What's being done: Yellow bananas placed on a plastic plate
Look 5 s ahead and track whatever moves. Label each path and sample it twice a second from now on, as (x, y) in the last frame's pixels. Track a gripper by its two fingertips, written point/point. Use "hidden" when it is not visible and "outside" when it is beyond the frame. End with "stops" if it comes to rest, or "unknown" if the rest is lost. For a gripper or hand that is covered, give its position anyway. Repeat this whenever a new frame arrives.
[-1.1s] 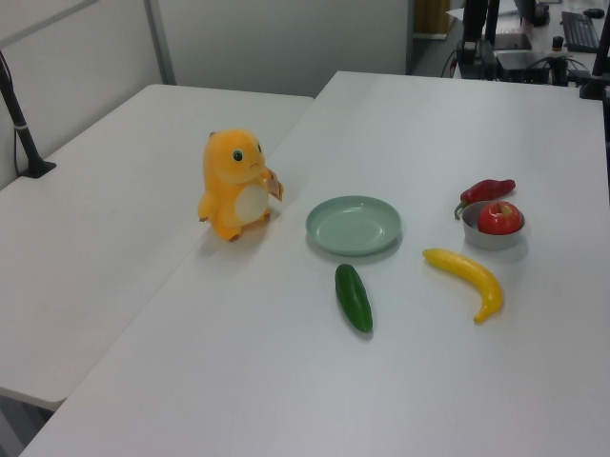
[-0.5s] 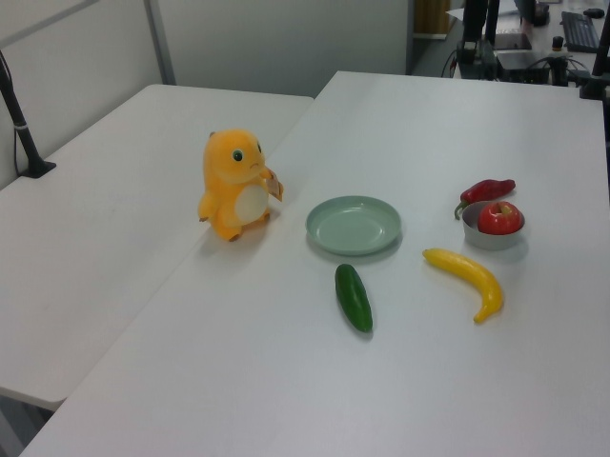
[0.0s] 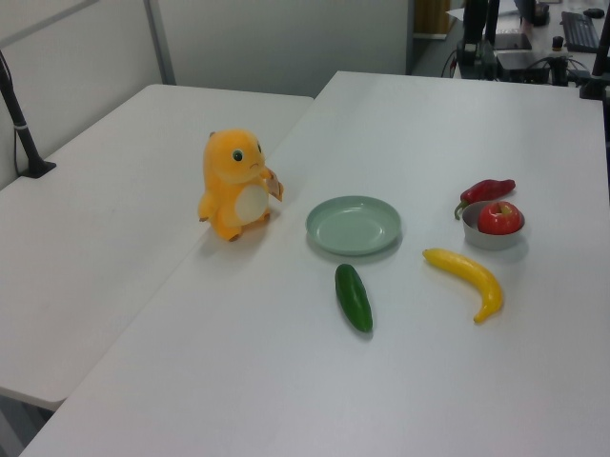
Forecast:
yellow banana: (473, 275) (473, 275) (473, 275) (473, 275) (473, 275) (473, 275) (473, 275) (473, 275) (472, 278) (467, 280) (453, 259)
gripper: (467, 52)/(465, 64) (465, 73)/(465, 87) (475, 120)/(467, 138) (502, 180)/(491, 205) (503, 227)/(487, 254) (490, 250)/(469, 275) (493, 260)/(471, 284) (494, 268)/(473, 288) (490, 276)/(478, 288) (488, 278)/(480, 286) (473, 263)/(464, 271)

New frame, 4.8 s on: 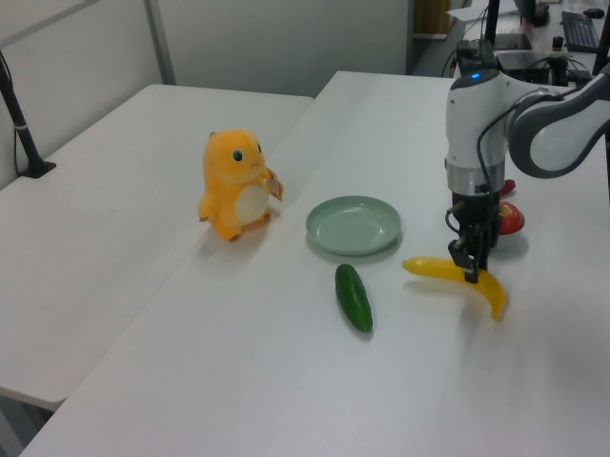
yellow banana: (461, 275) (440, 235) (407, 154) (378, 150) (361, 192) (359, 209) (359, 216) stops
gripper: (479, 273)/(471, 280) (460, 238)/(451, 244) (427, 159)/(416, 162) (398, 156)/(386, 158) (380, 196)/(368, 199) (376, 213)/(365, 215) (386, 207)/(353, 213) (387, 170)/(350, 175) (433, 92)/(393, 95) (462, 60)/(423, 63) (468, 52)/(445, 61)

